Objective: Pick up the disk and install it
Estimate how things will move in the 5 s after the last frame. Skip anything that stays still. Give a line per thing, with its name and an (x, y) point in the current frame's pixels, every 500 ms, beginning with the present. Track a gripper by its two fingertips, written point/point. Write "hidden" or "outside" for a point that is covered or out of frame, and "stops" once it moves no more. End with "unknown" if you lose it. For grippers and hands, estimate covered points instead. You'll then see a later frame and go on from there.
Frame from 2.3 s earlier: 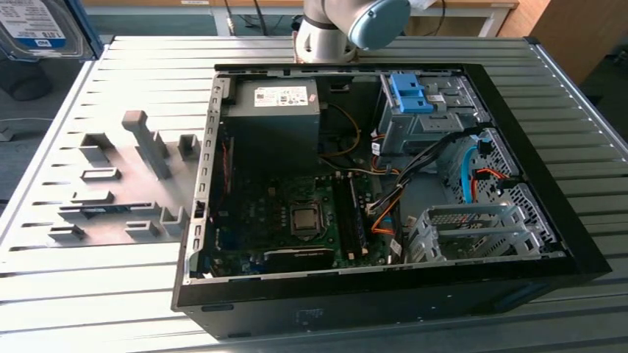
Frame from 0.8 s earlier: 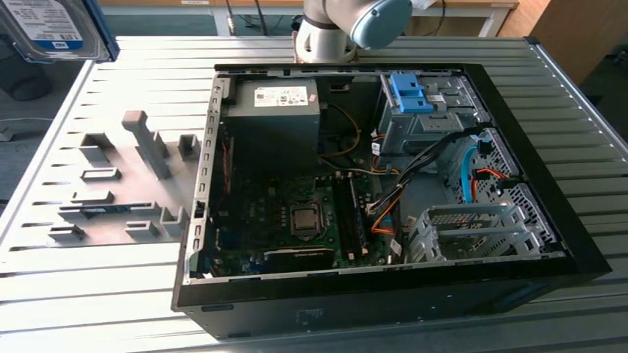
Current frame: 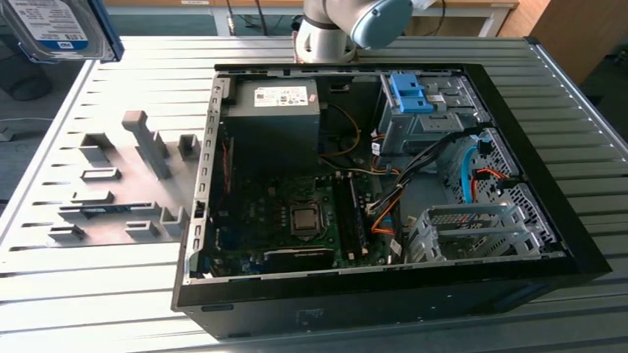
hard disk in blue caddy: (56, 14) (64, 14) (73, 14) (84, 14) (96, 14) (108, 14) (117, 14) (125, 14) (132, 14) (139, 14) (142, 14)

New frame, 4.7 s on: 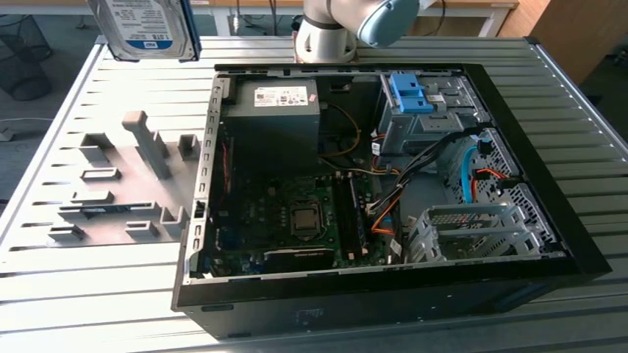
hard disk in blue caddy: (141, 14) (142, 14) (143, 14) (143, 14) (149, 14) (156, 14) (164, 13) (172, 13) (181, 13) (187, 13) (190, 14)

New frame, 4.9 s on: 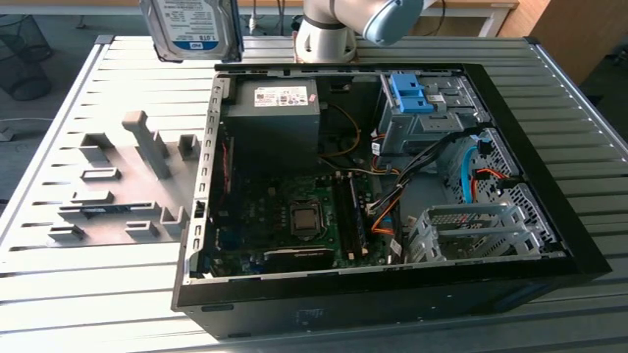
hard disk in blue caddy: (190, 14) (190, 17) (189, 21) (187, 24) (194, 25) (202, 25) (209, 25) (219, 25) stops

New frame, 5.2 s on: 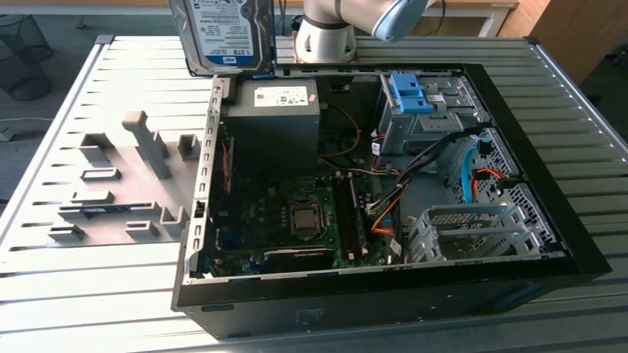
hard disk in blue caddy: (223, 25) (223, 28) (229, 33) (244, 35) (266, 38) (278, 41) (283, 46) (283, 53) (289, 58) (297, 63) (320, 65)
gripper: outside outside outside/(187, 3) outside/(209, 5) outside/(234, 10) (253, 1)/(252, 14) (253, 7)/(252, 20) (254, 15)/(252, 29) (254, 25)/(253, 40) (266, 30)/(265, 45) (288, 32)/(289, 47)

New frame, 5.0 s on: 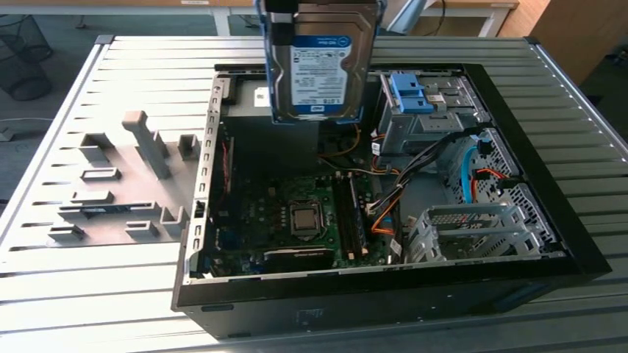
hard disk in blue caddy: (320, 65) (328, 65) (331, 66) (331, 66) (331, 67) (331, 68) (332, 69) stops
gripper: (288, 32)/(289, 47) (300, 33)/(301, 48) (300, 33)/(301, 48) (300, 33)/(301, 48) (300, 34)/(301, 49) (300, 35)/(302, 51) (300, 37)/(302, 52) stops

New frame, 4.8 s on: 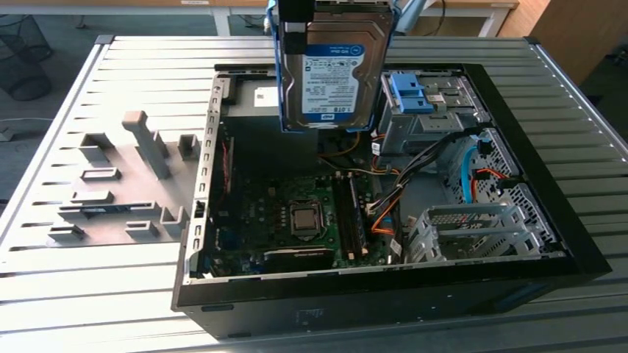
hard disk in blue caddy: (333, 73) (333, 74) (333, 75) (333, 75) (333, 74) (333, 74) (334, 75) (335, 80) (336, 86) (338, 90) (339, 92)
gripper: (301, 40)/(302, 56) (301, 43)/(303, 59) (302, 44)/(303, 60) (302, 44)/(303, 60) (302, 43)/(303, 60) (302, 40)/(303, 56) (302, 43)/(303, 59) (303, 48)/(304, 64) (304, 55)/(306, 73) (305, 62)/(306, 80) (305, 62)/(307, 79)

